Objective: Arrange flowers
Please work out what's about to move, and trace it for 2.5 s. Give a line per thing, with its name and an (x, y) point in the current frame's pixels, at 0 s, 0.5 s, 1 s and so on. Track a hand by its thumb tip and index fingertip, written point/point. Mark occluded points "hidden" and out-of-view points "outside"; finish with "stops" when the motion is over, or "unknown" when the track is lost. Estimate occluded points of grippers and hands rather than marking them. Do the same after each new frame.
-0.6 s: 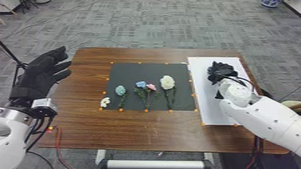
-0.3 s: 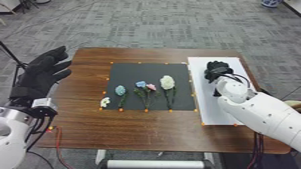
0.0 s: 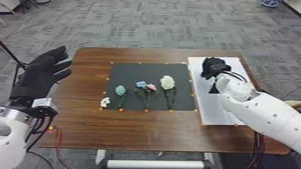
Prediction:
right hand: (205, 77)/(202, 74) (190, 81)/(188, 77) (185, 92)/(185, 87) (184, 92)/(184, 87) (194, 82)/(193, 73) (210, 67)/(207, 53)

